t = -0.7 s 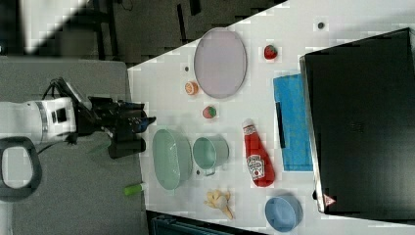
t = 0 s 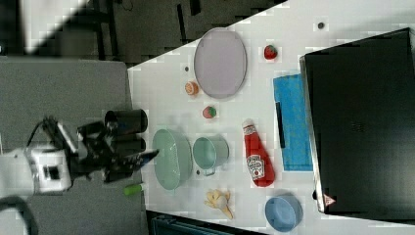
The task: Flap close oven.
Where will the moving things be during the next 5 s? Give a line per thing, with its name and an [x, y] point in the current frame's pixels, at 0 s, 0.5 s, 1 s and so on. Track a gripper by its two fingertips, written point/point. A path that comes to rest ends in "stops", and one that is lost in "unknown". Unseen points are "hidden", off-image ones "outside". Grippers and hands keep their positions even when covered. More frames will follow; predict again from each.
blue oven door with black handle: [294, 123] [294, 123] [294, 123] [294, 123] [294, 123] [294, 123] [294, 123] [293, 123] [297, 124] [301, 124] [304, 124]
robot gripper: [158, 152]/[119, 126] [201, 133]/[174, 116] [244, 114]/[229, 106] [269, 101]/[259, 99] [281, 98]/[271, 100] [290, 95]/[279, 99] [292, 93]/[281, 96] [291, 92]/[281, 93] [296, 85]/[286, 85] [300, 80]/[292, 81] [302, 79]/[291, 82]

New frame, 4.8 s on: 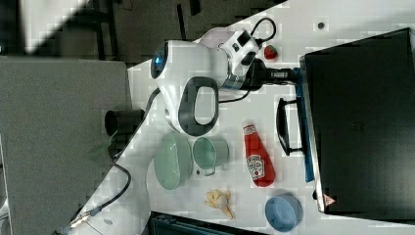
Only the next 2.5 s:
robot gripper: [303, 78]/[295, 79] [301, 81]/[286, 85] [300, 84]/[276, 91] [254, 103]/[233, 101] [179, 133]/[166, 113] [130, 152]/[124, 121]

